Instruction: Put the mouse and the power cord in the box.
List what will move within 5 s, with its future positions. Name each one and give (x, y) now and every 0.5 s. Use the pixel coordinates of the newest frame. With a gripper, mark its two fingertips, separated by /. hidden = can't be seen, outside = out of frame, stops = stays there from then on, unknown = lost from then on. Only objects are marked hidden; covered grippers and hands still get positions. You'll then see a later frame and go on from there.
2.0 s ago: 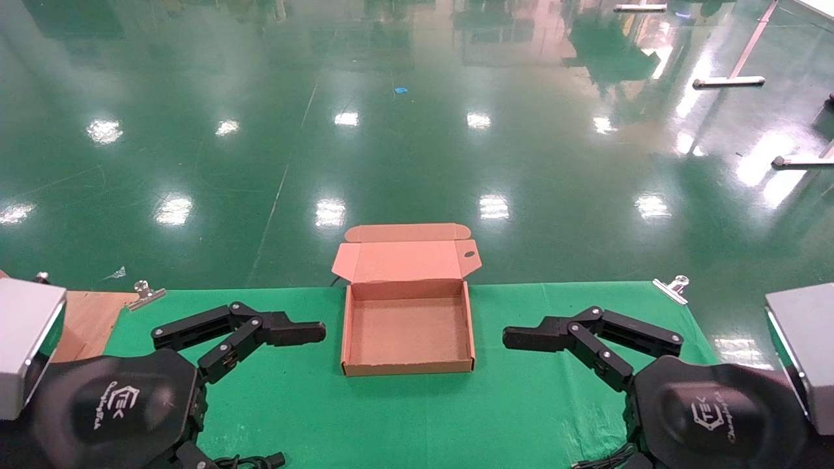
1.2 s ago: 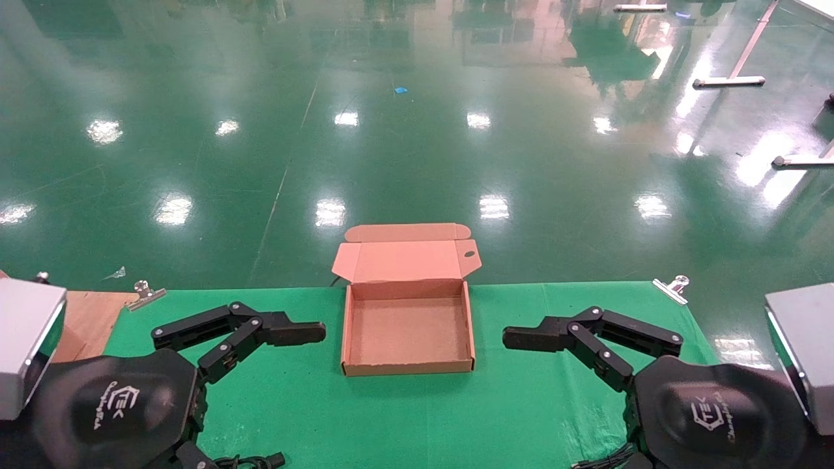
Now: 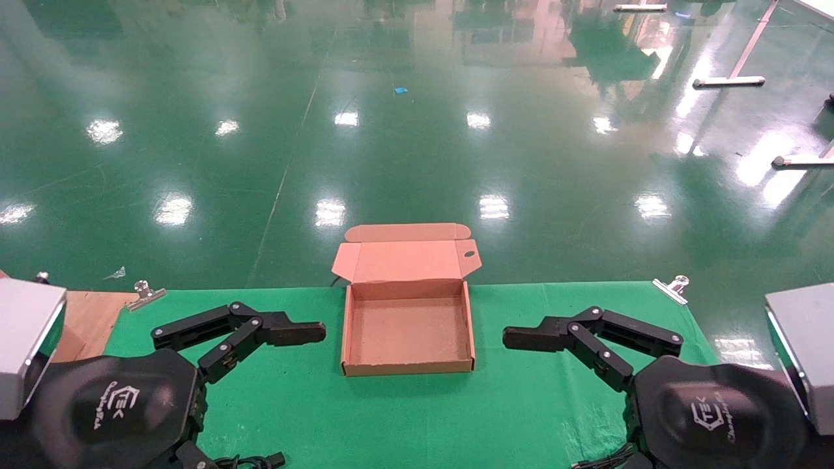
black wired mouse: (678, 443) (678, 443) (678, 443) (678, 443) (678, 443) (678, 443) (678, 443) (677, 443) (675, 443) (660, 418) (583, 338)
black bundled power cord: (229, 465) (229, 465) (229, 465) (229, 465) (229, 465) (230, 464) (232, 462) (233, 461) (235, 465) (244, 436) (273, 325)
robot's left gripper: (316, 459)/(318, 341) (318, 461)/(319, 344) outside/(314, 387) outside/(252, 421) outside/(240, 431) outside/(229, 423) outside/(234, 430) outside/(241, 444) outside/(247, 461) (254, 457)/(259, 440) (281, 329)/(286, 315)
robot's right gripper: outside/(518, 375) outside/(518, 386) outside/(554, 425) (621, 465)/(593, 404) outside/(584, 423) outside/(575, 437) outside/(580, 441) outside/(585, 451) outside/(591, 465) (585, 427)/(583, 421) (535, 313)/(534, 308)

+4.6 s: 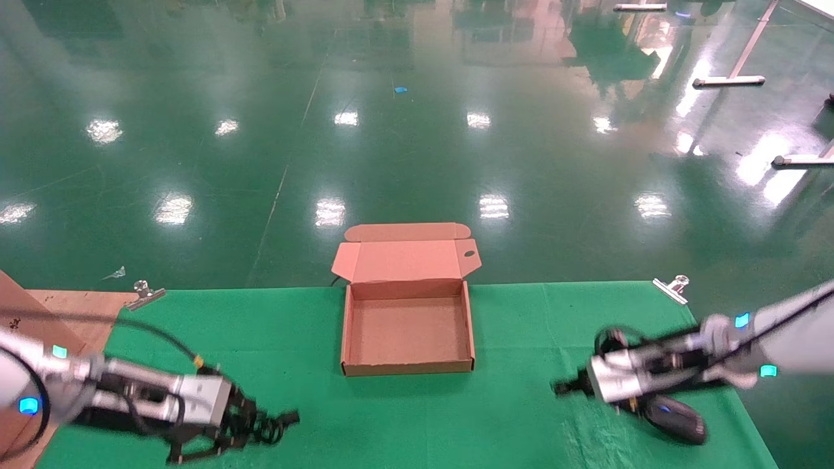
black wired mouse: (657, 412) (565, 319) (473, 227) (470, 234) (466, 279) (488, 284) (485, 311) (450, 304) (415, 297) (413, 308) (420, 324)
black bundled power cord: (246, 429) (280, 300) (313, 171) (325, 214) (379, 267) (408, 283) (414, 296) (431, 296) (448, 296) stops
robot's left gripper: (257, 438)/(262, 421) (290, 295)/(294, 281) (318, 194)/(321, 180) (326, 221)/(329, 209) (382, 264)/(385, 252) (409, 281)/(411, 269) (410, 283)/(412, 266) (360, 258)/(359, 228) (273, 249)/(261, 208) (260, 246)/(244, 203) (263, 247)/(247, 204)
robot's right gripper: (579, 405)/(577, 400) (521, 291)/(519, 286) (467, 204)/(466, 198) (463, 195)/(462, 189) (460, 233)/(459, 227) (471, 259)/(469, 253) (468, 273)/(467, 268) (429, 269)/(428, 263) (393, 271)/(391, 266) (391, 295)/(389, 289) (393, 297)/(390, 283)

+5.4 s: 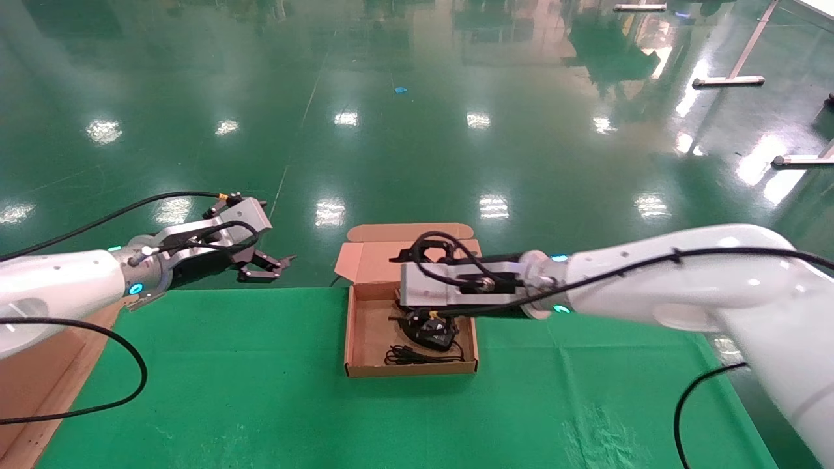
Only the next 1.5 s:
robot's left gripper: (288, 253)/(269, 211) (328, 257)/(302, 214) (344, 271)/(317, 220) (338, 341)/(321, 264)
robot's right gripper: (392, 318)/(391, 286) (399, 345)/(409, 290) (427, 368)/(442, 299) (479, 428)/(488, 333)

